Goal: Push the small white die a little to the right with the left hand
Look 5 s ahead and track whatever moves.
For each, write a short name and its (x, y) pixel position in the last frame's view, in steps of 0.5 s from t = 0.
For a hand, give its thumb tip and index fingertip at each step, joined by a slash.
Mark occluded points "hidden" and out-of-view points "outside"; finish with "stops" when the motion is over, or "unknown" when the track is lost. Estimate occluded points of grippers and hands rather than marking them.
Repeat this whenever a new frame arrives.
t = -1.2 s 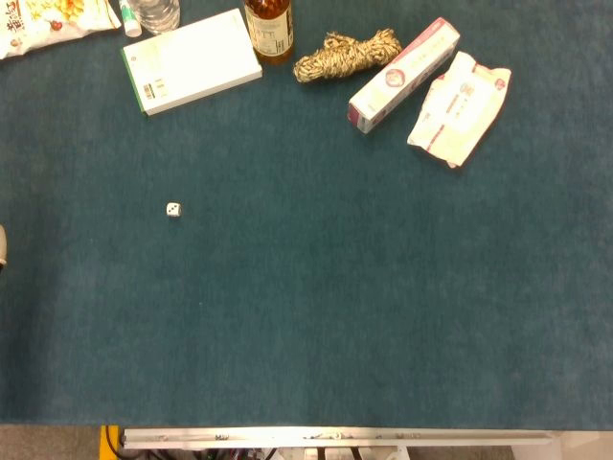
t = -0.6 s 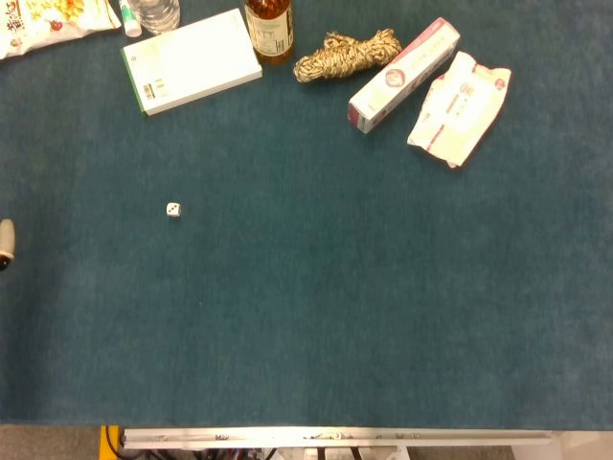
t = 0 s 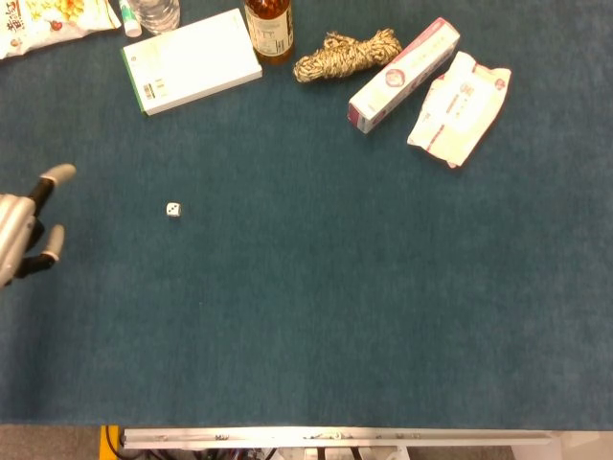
small white die: (173, 210) (173, 210) (173, 210) (173, 210) (177, 210) (190, 212) (196, 213) (196, 213) (213, 212) stops
left robot hand: (58, 227)/(73, 170) (102, 235)/(113, 202) (124, 238)/(135, 207) (137, 238)/(148, 208) (151, 241)/(164, 210) (173, 242)/(188, 210) (178, 245)/(195, 211) (170, 249)/(188, 213) (191, 252)/(210, 215) (156, 226)/(177, 172) (64, 210)/(50, 132)

